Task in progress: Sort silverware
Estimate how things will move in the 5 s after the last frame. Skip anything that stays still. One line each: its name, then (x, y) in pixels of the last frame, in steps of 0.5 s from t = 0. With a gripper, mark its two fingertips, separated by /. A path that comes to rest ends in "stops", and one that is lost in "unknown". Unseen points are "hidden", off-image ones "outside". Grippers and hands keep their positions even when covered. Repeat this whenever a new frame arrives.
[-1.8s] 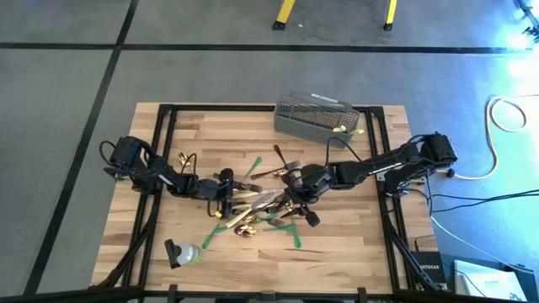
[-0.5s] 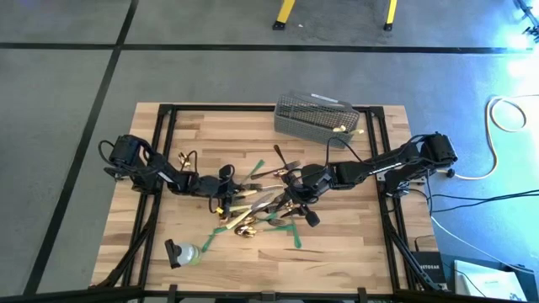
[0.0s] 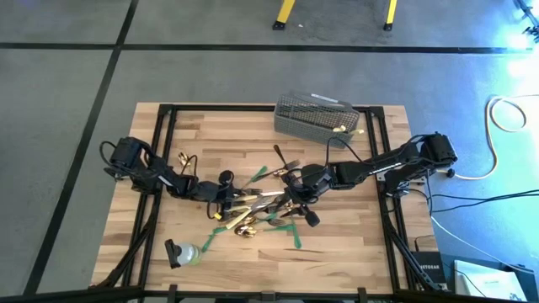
robot's left gripper: (244, 197)/(244, 203) (244, 196)/(244, 202) (244, 196)/(244, 202) (244, 197)/(244, 202) (245, 197)/(245, 202) (247, 197)/(247, 203) (252, 190)/(252, 196) (249, 185)/(249, 192) (247, 190)/(247, 196) (246, 187)/(246, 194) (246, 190)/(248, 203)
robot's right gripper: (280, 217)/(276, 210) (262, 211)/(259, 204) (249, 204)/(247, 198) (249, 200)/(247, 194) (250, 196)/(249, 190) (251, 195)/(251, 194) (253, 199)/(252, 198) (260, 199)/(260, 199) (267, 194)/(267, 194) (268, 198)/(268, 198) (267, 198)/(267, 198)

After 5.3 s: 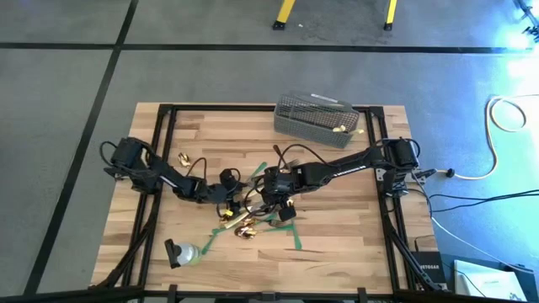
robot's right gripper: (267, 199)/(267, 199) (267, 199)/(267, 199) (267, 199)/(267, 199) (275, 199)/(275, 199) (284, 201)/(284, 201) (274, 198)/(274, 197) (264, 202)/(262, 191) (259, 196)/(257, 185) (256, 198)/(254, 188) (256, 196)/(256, 194) (257, 197)/(256, 196)

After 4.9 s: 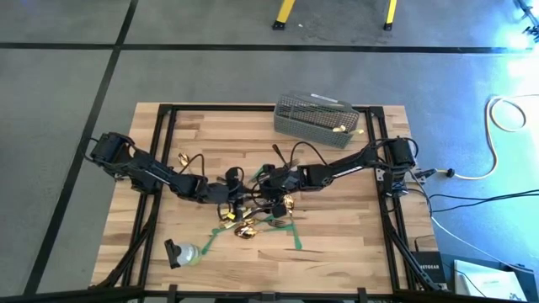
cream-handled knife: (256, 193) (266, 185) (308, 147) (344, 113) (351, 100) (353, 96) (356, 98) (354, 109) (345, 127) hidden hidden
robot's left gripper: (256, 192)/(257, 196) (254, 180)/(255, 193) (253, 184)/(254, 197) (253, 184)/(255, 197) (253, 185)/(255, 197) (253, 185)/(255, 197) (253, 185)/(254, 198) (253, 185)/(254, 198) (253, 185)/(254, 198) (250, 200)/(249, 212) (237, 217)/(235, 229)
robot's right gripper: (256, 197)/(256, 195) (258, 188)/(258, 186) (292, 142)/(292, 140) (345, 104)/(346, 103) (354, 91)/(356, 90) (349, 87)/(351, 86) (359, 90)/(360, 90) (359, 92)/(362, 92) (357, 93)/(361, 92) (342, 94)/(346, 90) (308, 121)/(309, 116)

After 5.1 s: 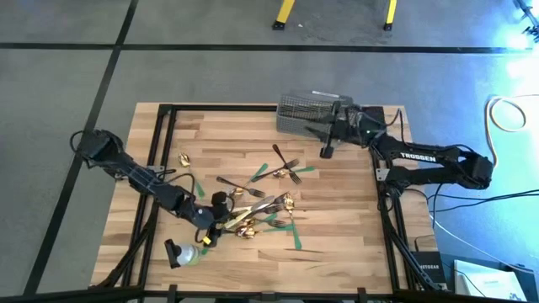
robot's left gripper: (236, 218)/(234, 230) (237, 212)/(237, 224) (239, 211)/(239, 223) (238, 212)/(239, 221) (239, 215)/(239, 218) (246, 214)/(246, 217) stops
robot's right gripper: (304, 126)/(305, 121) (296, 152)/(297, 147) (295, 164)/(296, 158) (295, 165)/(296, 159) (295, 170)/(295, 164) (285, 200)/(284, 194) (255, 219)/(253, 214) (250, 216)/(248, 208) (250, 217)/(248, 208) (249, 217)/(248, 210) (250, 215)/(249, 214)

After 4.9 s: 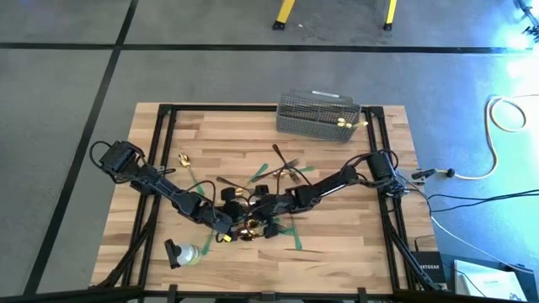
cream-handled knife: (257, 213) (256, 211) (259, 201) (263, 196) (260, 187) (255, 183) (254, 185) stops
robot's left gripper: (248, 212)/(248, 215) (253, 211)/(254, 215) (242, 196)/(243, 200) (236, 193)/(237, 195) (235, 192)/(235, 192) (238, 190)/(238, 190) (243, 183)/(243, 183) (246, 180)/(246, 180) stops
robot's right gripper: (250, 215)/(249, 214) (249, 214)/(249, 213) (253, 202)/(253, 201) (267, 193)/(267, 192) (264, 184)/(264, 183) (255, 183)/(255, 182) (252, 186)/(252, 185) (251, 185)/(251, 184) (250, 187)/(251, 187) (249, 187)/(249, 186) (248, 183)/(248, 182)

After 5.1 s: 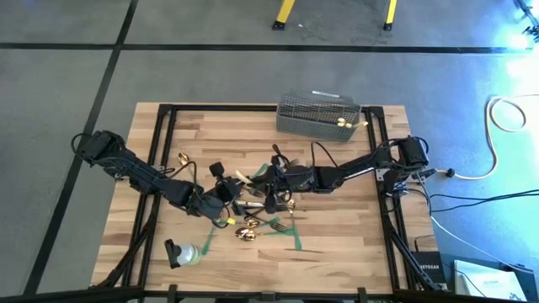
cream-handled knife: (251, 185) (249, 186) (248, 186) (250, 183) (257, 171) (295, 146) (346, 112) (356, 96) (355, 97) (354, 101) (353, 102)
robot's right gripper: (247, 181)/(248, 181) (243, 184)/(243, 182) (243, 184)/(243, 183) (243, 184)/(243, 183) (245, 181)/(245, 181) (281, 147)/(281, 146) (347, 105)/(348, 105) (358, 86)/(359, 86) (355, 88)/(358, 87) stops

